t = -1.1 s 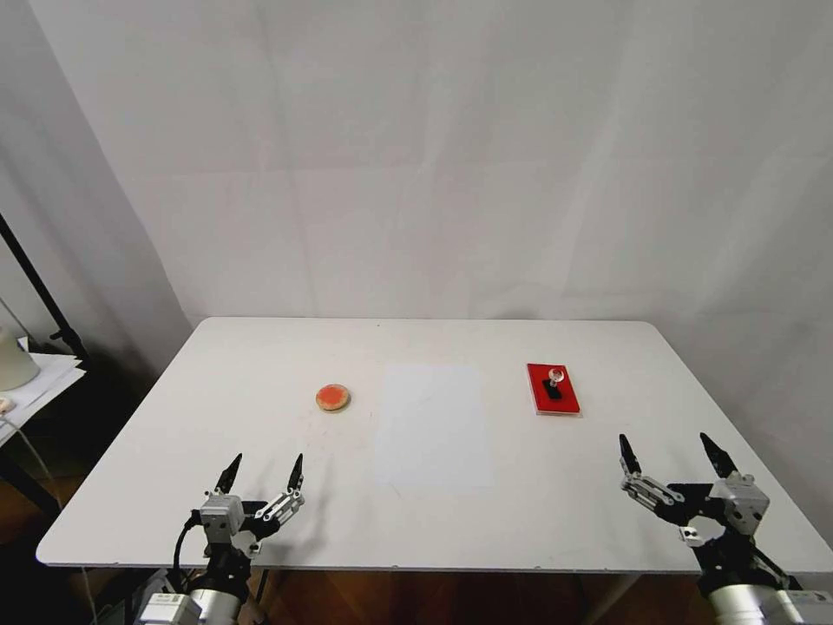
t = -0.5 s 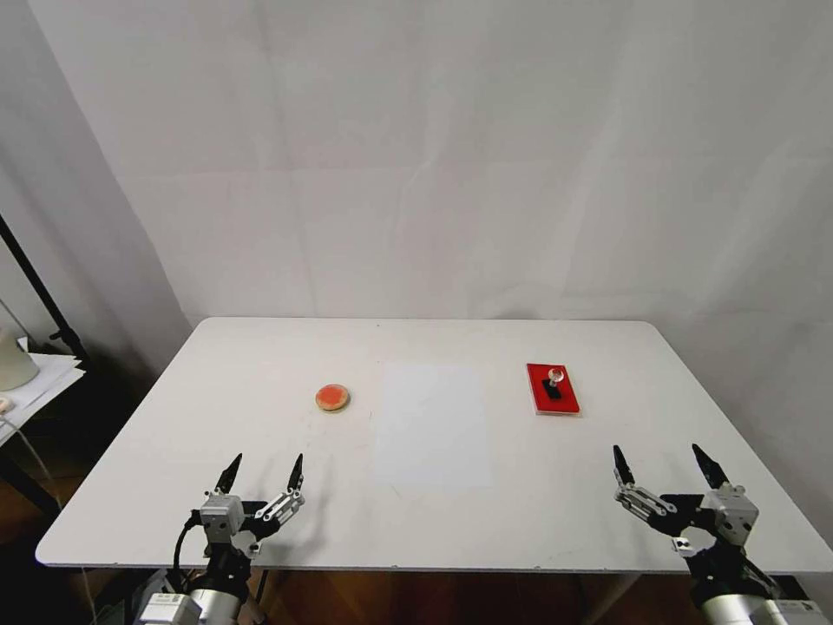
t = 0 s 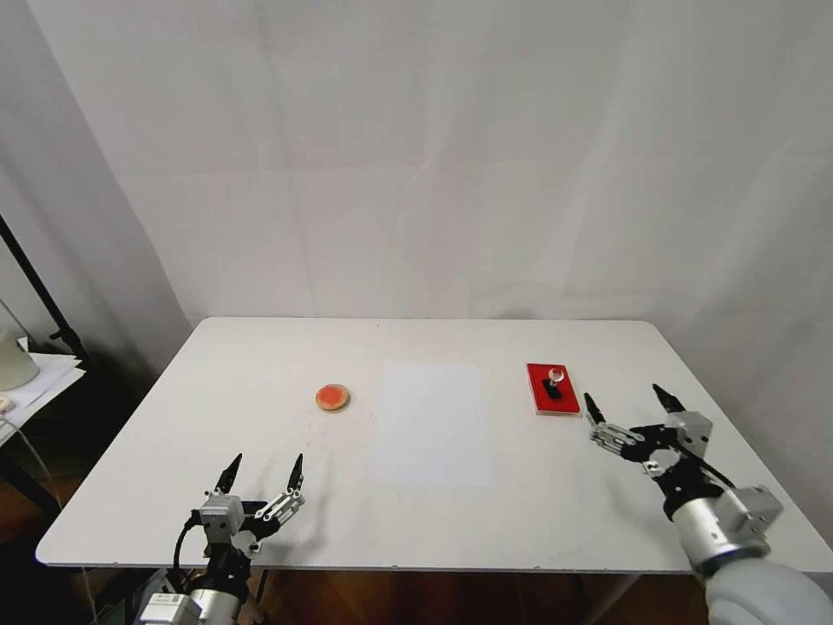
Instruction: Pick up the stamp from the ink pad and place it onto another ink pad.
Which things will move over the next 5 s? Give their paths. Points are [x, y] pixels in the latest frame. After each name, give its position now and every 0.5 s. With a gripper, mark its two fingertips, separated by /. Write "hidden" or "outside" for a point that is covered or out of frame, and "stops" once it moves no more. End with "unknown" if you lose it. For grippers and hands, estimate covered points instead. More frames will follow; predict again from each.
black stamp with clear handle: [553, 384] [553, 384] [553, 384] [553, 384] [532, 371] [511, 358] [473, 366] [424, 387] [404, 376] [350, 365] [321, 381]
robot's right gripper: [662, 385]/[595, 392] [594, 388]/[542, 394] [576, 380]/[528, 384] [569, 376]/[537, 378] [560, 374]/[554, 375] [557, 365]/[552, 366] [430, 359]/[426, 361] [423, 377]/[419, 379] [416, 353]/[412, 355] [328, 363]/[325, 366] [314, 372]/[310, 375]

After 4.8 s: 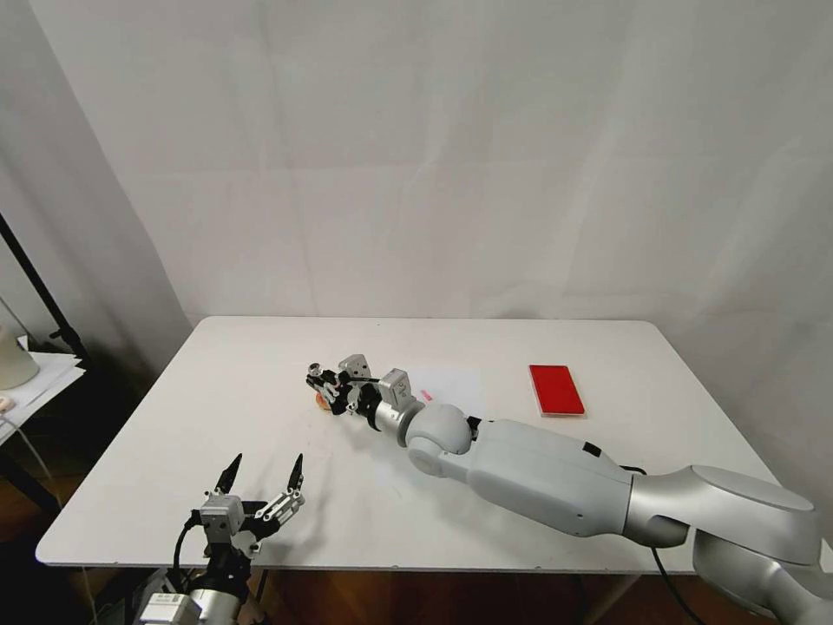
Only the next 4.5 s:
robot's right gripper: [312, 370]/[309, 372] [322, 377]/[319, 379] [326, 379]/[322, 382] [332, 374]/[316, 386] [367, 366]/[331, 398] [512, 343]/[465, 376] [673, 402]/[607, 406] [676, 469]/[606, 469] stops

